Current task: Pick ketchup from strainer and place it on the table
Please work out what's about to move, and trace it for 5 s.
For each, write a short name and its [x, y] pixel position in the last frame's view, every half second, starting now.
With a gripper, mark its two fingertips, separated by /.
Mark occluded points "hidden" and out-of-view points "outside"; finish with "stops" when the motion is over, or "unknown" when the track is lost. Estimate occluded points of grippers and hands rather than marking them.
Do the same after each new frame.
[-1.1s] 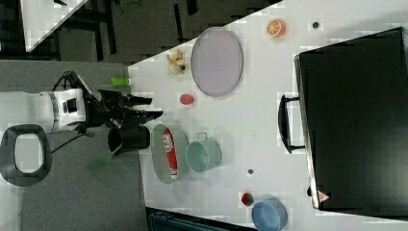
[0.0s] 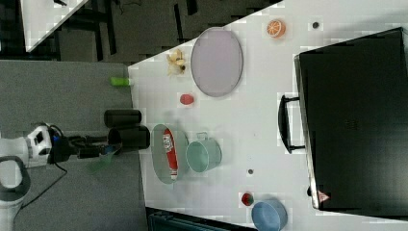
red ketchup bottle: [170, 152] [170, 152] [170, 152] [170, 152] [171, 151] [158, 148] [133, 142] [114, 132] [142, 105] [172, 110] [201, 114]
robot gripper: [110, 138]/[119, 148] [129, 144]/[137, 151] [148, 149]/[154, 154] [167, 155]/[172, 157] [170, 153]/[175, 154] [158, 148]/[165, 150] [133, 142]/[141, 146] [115, 133]/[125, 138] [146, 108]/[156, 111] [175, 113]/[185, 116] [205, 118]/[215, 120]

